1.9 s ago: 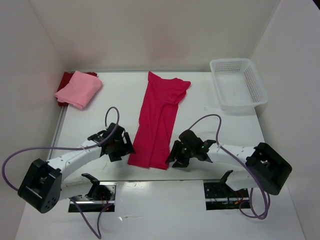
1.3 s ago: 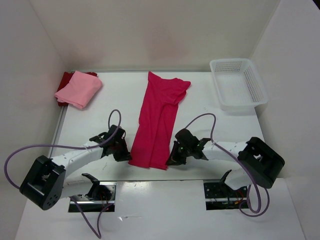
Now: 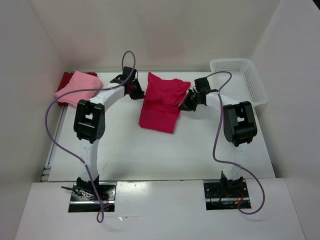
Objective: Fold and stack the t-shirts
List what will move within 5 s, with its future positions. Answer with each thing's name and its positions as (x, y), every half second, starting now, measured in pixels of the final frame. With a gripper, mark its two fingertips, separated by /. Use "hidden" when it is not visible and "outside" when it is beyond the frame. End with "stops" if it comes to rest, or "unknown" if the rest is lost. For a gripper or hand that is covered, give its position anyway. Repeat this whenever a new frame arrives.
crimson t-shirt: (162, 103) (160, 109) (157, 115) (154, 122) (153, 125) (153, 125) (153, 125) (153, 125) (152, 124) (152, 116) (151, 108)
robot's left gripper: (143, 97)/(144, 97) (140, 115)/(148, 111) (145, 125)/(151, 123) (136, 145)/(143, 141) (138, 151)/(144, 147) (137, 152)/(144, 149) (130, 152)/(137, 148) (131, 155)/(135, 152) (137, 152)/(137, 152) (134, 136)/(134, 136) (133, 95)/(134, 95)
robot's right gripper: (179, 108)/(180, 109) (171, 114)/(171, 114) (165, 130)/(165, 130) (164, 142)/(164, 142) (151, 139)/(151, 139) (150, 124)/(150, 124) (159, 120)/(159, 120) (169, 152)/(173, 154) (167, 156)/(167, 156) (167, 136)/(167, 136) (168, 97)/(168, 97)

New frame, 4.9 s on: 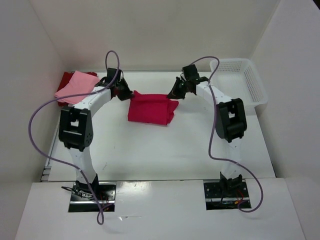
crimson t-shirt: (151, 108) (151, 106) (152, 106) (151, 109) (150, 109) (144, 106) (142, 105) (146, 106) (156, 103) (146, 92) (118, 90)
robot's left gripper: (133, 97)/(133, 97) (126, 95)/(136, 88) (140, 116)/(148, 112) (138, 112)/(147, 106) (138, 99)/(144, 94) (126, 98)/(132, 91) (117, 102)/(125, 95) (122, 111)/(127, 107) (145, 108)/(145, 108) (137, 75)/(137, 75) (70, 103)/(73, 89)
robot's right gripper: (168, 98)/(168, 98) (171, 101)/(171, 101) (146, 92)/(146, 92) (148, 92)/(149, 92) (155, 85)/(155, 85) (160, 99)/(160, 99) (150, 109)/(150, 109) (152, 107)/(156, 110) (166, 100)/(171, 103) (171, 104)/(176, 107) (169, 106)/(176, 110)

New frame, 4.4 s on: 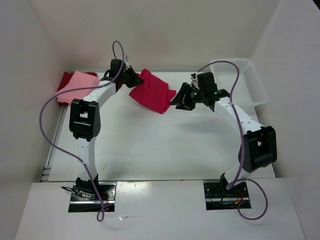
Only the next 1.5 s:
crimson t-shirt: (152, 92) (124, 90) (96, 89) (78, 88)
robot's left gripper: (143, 82)/(143, 82) (68, 88)/(72, 76) (80, 108)/(83, 94) (129, 128)/(140, 121)
robot's right gripper: (171, 104)/(176, 107) (170, 106)/(176, 109) (168, 118)/(179, 124) (170, 122)/(181, 127)

